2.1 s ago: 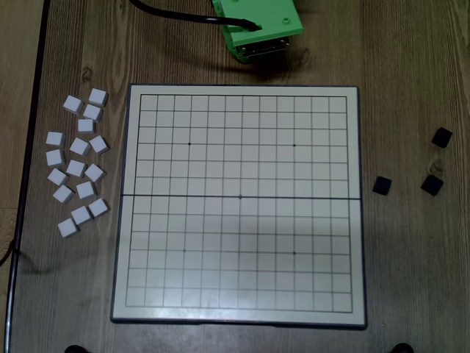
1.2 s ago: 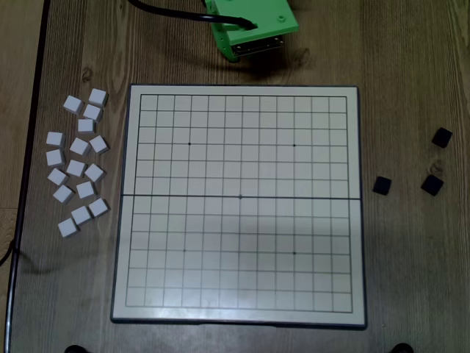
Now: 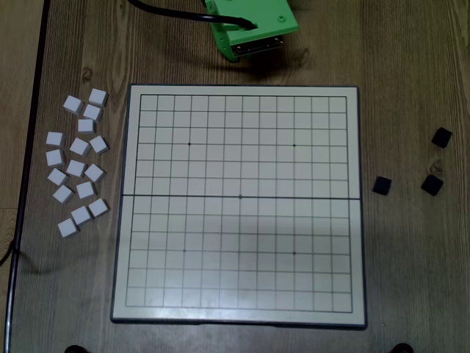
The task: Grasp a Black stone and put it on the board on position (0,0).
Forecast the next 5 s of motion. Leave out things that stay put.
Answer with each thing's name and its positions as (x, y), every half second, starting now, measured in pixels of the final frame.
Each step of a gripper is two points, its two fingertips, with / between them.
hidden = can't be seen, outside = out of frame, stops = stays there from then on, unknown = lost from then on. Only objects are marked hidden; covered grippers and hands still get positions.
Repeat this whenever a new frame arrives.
green robot gripper: (231, 60)/(238, 59) (242, 56)/(248, 55) (258, 50)/(265, 49) (283, 46)/(291, 43) (311, 40)/(319, 38) (344, 62)/(356, 59) (374, 90)/(391, 86) (388, 98)/(409, 98) (406, 102)/(427, 103) (417, 105)/(438, 108) (428, 111)/(449, 116)

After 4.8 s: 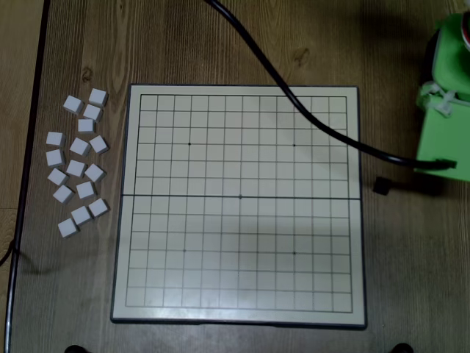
green robot gripper: (424, 109)/(445, 114) (434, 114)/(455, 120) (436, 118)/(456, 124) (436, 120)/(456, 128) (437, 122)/(455, 132) (437, 126)/(455, 136) (435, 129)/(452, 139) (436, 132)/(450, 140) (434, 134)/(448, 140) (433, 133)/(447, 140) (430, 133)/(445, 139)

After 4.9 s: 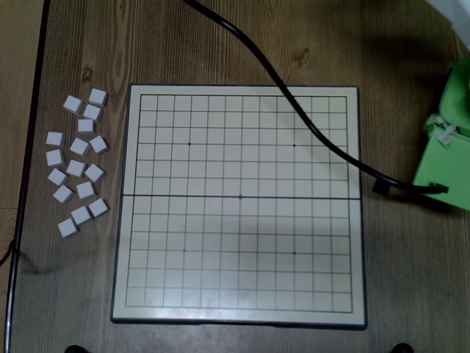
green robot gripper: (432, 133)/(446, 140) (424, 132)/(440, 135) (389, 138)/(405, 136) (311, 127)/(328, 125) (234, 135)/(252, 135) (224, 169)/(242, 168) (226, 193)/(242, 193) (226, 195)/(241, 194) (223, 196)/(238, 195) (222, 195)/(237, 194) (227, 195)/(241, 195)

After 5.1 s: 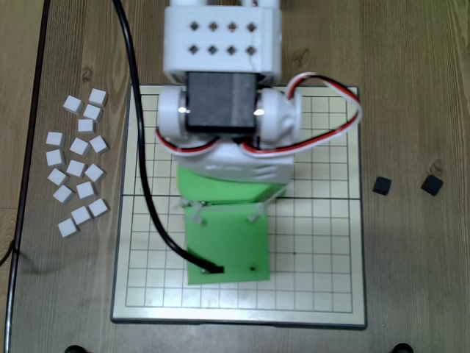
green robot gripper: (228, 196)/(242, 195) (233, 195)/(247, 194) (233, 195)/(248, 194) (234, 195)/(253, 193) (234, 192)/(254, 190) (235, 189)/(256, 187) (235, 185)/(257, 183) (233, 179)/(255, 177) (226, 123)/(245, 122) (225, 65)/(238, 65) (232, 53)/(240, 53)

